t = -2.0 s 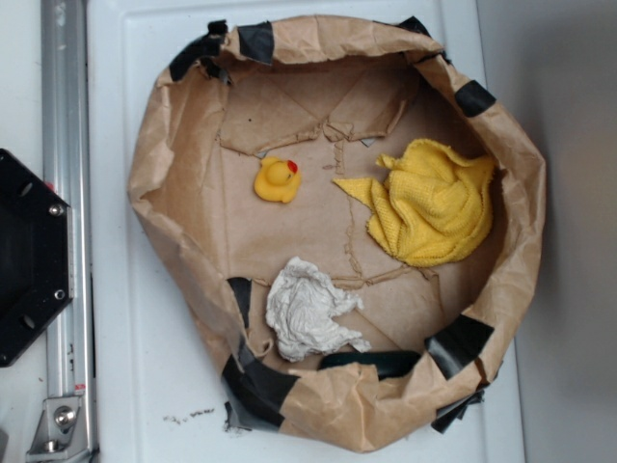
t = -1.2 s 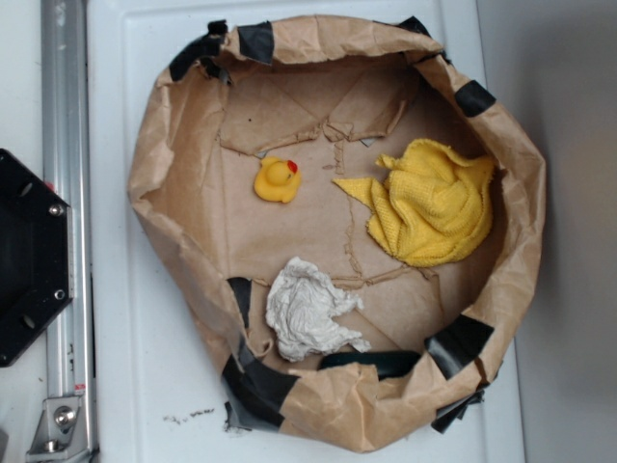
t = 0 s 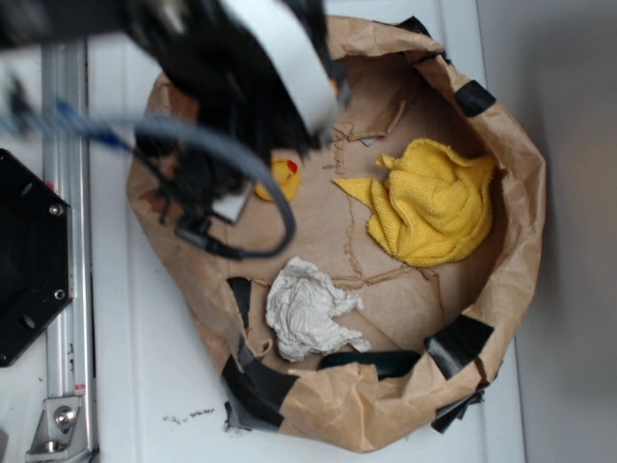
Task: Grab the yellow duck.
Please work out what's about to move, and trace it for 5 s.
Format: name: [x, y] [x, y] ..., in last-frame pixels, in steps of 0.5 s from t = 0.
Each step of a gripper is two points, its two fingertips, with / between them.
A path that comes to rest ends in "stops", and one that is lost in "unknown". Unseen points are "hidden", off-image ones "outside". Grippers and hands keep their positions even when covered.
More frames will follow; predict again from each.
black robot gripper: [229, 201]/[307, 143] [260, 217]/[332, 178] [271, 211]/[343, 171] [281, 204]/[354, 164] [283, 196]/[355, 156] [272, 186]/[341, 147] [261, 176]/[328, 137] [265, 179]/[334, 136] [267, 188]/[336, 143] stops

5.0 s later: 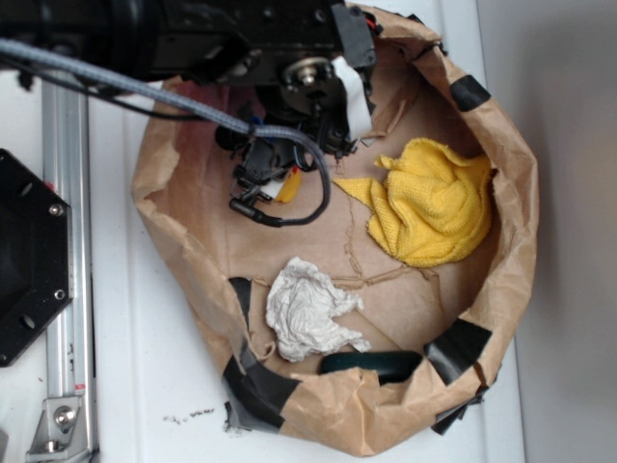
yellow rubber duck: [278, 179] hidden hidden hidden [271, 177] [271, 177] [270, 175] [268, 171] [268, 171] hidden hidden
black robot gripper: [268, 187]/[332, 143] [268, 209]/[328, 166] [257, 202]/[322, 156] [245, 196]/[315, 147] [234, 189]/[308, 137] [241, 202]/[310, 153] [249, 212]/[310, 166] [254, 216]/[310, 174] [254, 211]/[308, 172] [255, 206]/[304, 170] [256, 205]/[302, 170]

